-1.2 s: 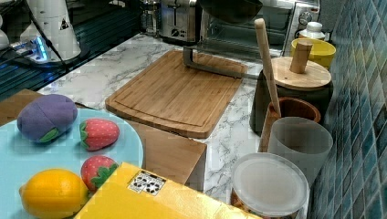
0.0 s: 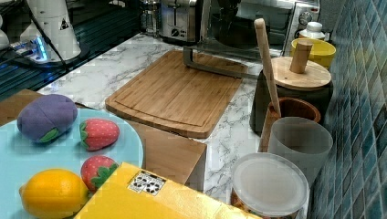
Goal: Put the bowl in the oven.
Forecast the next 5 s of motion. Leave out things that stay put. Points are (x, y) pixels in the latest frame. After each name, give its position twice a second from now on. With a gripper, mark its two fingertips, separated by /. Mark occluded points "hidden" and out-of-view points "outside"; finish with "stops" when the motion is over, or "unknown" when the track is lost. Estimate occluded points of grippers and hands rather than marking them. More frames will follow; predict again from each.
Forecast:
black bowl: (243, 29) (245, 28) (247, 26) (248, 26) (249, 26) (250, 26) stops
robot gripper: (226, 28)/(229, 27) (228, 26)/(231, 24) (230, 24)/(234, 22) (231, 23)/(235, 21) (232, 23)/(235, 21) (232, 23)/(236, 21) (232, 24)/(237, 21) (231, 25)/(239, 20) (230, 25)/(241, 20) (228, 23)/(245, 16) outside

